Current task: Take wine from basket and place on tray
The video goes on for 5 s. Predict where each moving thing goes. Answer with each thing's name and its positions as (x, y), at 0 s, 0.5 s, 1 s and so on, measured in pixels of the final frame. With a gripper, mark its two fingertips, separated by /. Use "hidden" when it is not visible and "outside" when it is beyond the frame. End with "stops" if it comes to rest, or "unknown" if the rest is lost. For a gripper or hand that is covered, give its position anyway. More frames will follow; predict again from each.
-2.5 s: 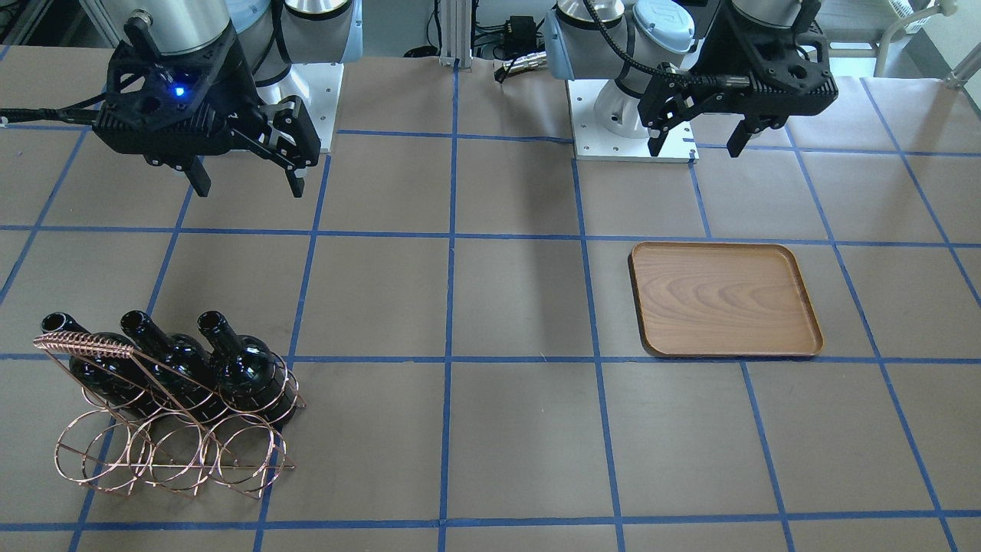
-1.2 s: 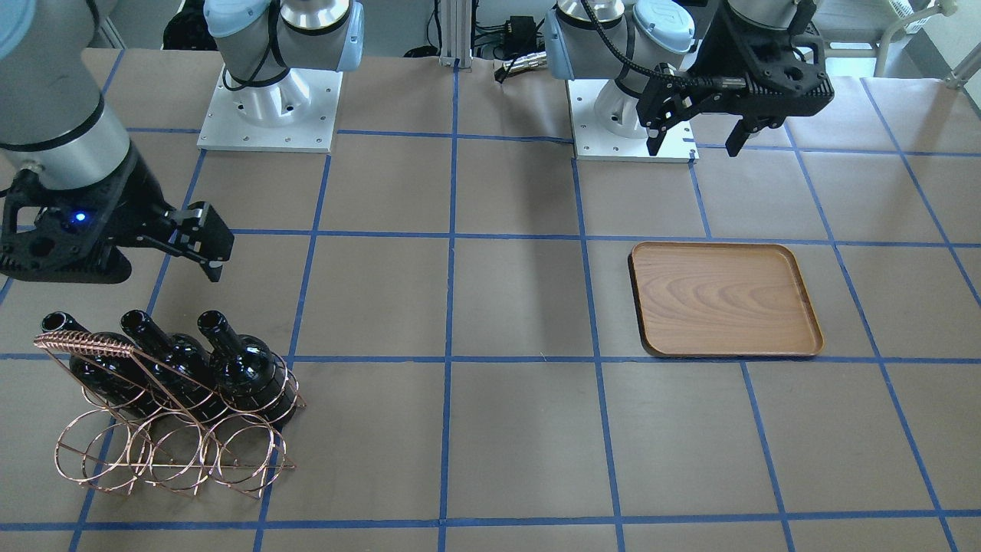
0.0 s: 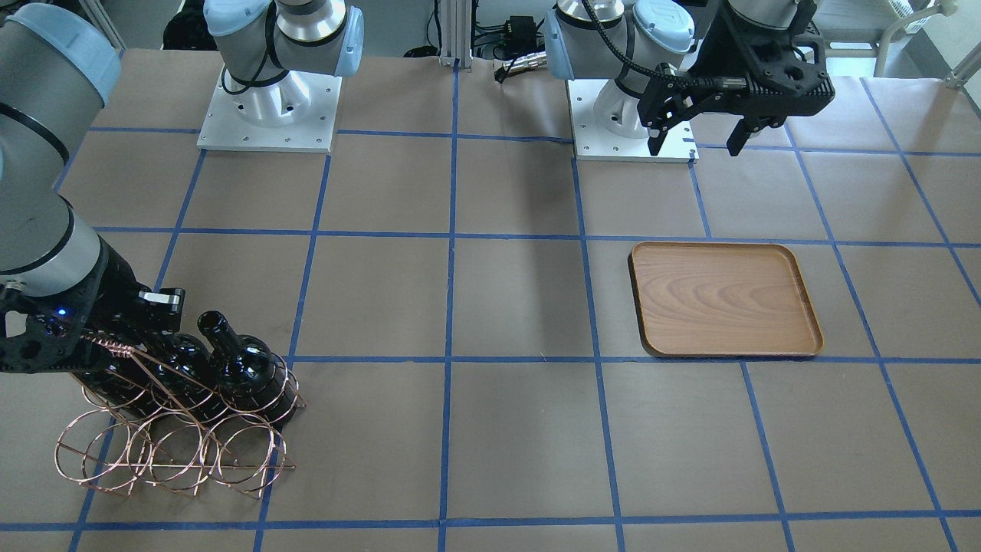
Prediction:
dark wine bottle: (184, 368) (154, 334) (129, 299) (181, 260) (287, 250) (406, 241) (474, 232) (489, 223) (503, 215) stops
robot's left gripper: (727, 152)/(655, 151) (726, 152)/(654, 151) (728, 152)/(656, 152) (729, 153)/(657, 152) (728, 152)/(656, 151) (735, 147)/(662, 147) (753, 148)/(680, 149) (757, 146)/(684, 147) (756, 146)/(684, 148) (756, 149)/(684, 149) (737, 154)/(664, 149)
robot's right gripper: (168, 335)/(121, 335) (143, 329)/(113, 329) (89, 246)/(53, 245) (146, 215)/(114, 215) (273, 201)/(246, 198) (419, 208)/(395, 204) (499, 172)/(476, 168) (516, 162)/(494, 160) (526, 162)/(489, 159) (517, 161)/(466, 158) (405, 177)/(346, 173)

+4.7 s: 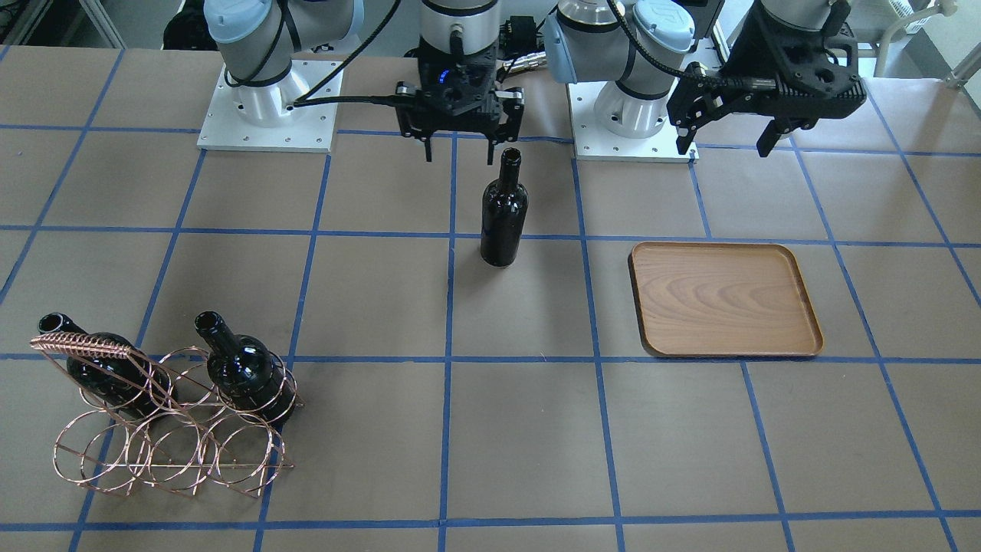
dark wine bottle: (503, 215) (503, 215) (503, 215) (503, 215) (503, 215) (503, 215) (503, 215) (510, 217) (531, 222) (551, 228) (587, 236)
robot's left gripper: (756, 152)/(683, 150) (704, 153)/(631, 145) (600, 151)/(532, 139) (548, 167)/(486, 153) (541, 178)/(482, 164) (538, 178)/(486, 166) (531, 177)/(490, 167) (516, 172)/(489, 165) (512, 171)/(490, 165) (522, 166)/(501, 161) (637, 189)/(613, 185)
robot's right gripper: (485, 162)/(430, 159) (354, 190)/(292, 186) (288, 200)/(220, 196) (287, 187)/(203, 182) (290, 163)/(204, 155) (289, 175)/(202, 167) (292, 187)/(209, 179) (292, 191)/(210, 184) (246, 196)/(158, 191) (250, 190)/(163, 186) (273, 192)/(187, 190)

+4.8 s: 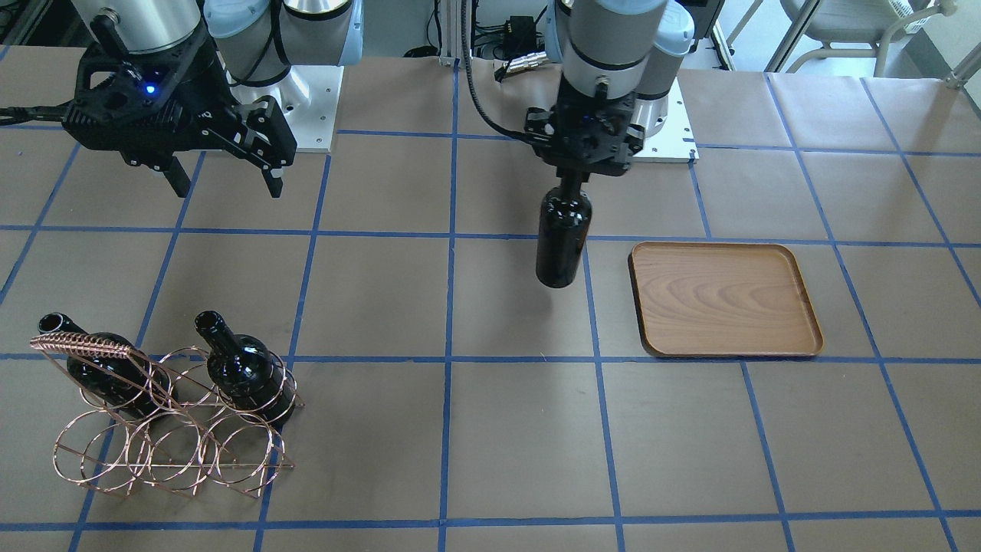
dark wine bottle: (564, 232) (632, 244) (700, 256) (751, 266) stops
robot's left gripper: (584, 176)/(561, 172) (731, 209)/(707, 204) (787, 217)/(765, 212) (797, 226)/(777, 220) (806, 230)/(772, 222) (840, 208)/(776, 197) (844, 163)/(773, 156) (760, 163)/(688, 161) (702, 161)/(631, 153) (687, 153)/(615, 146) (687, 154)/(615, 147)

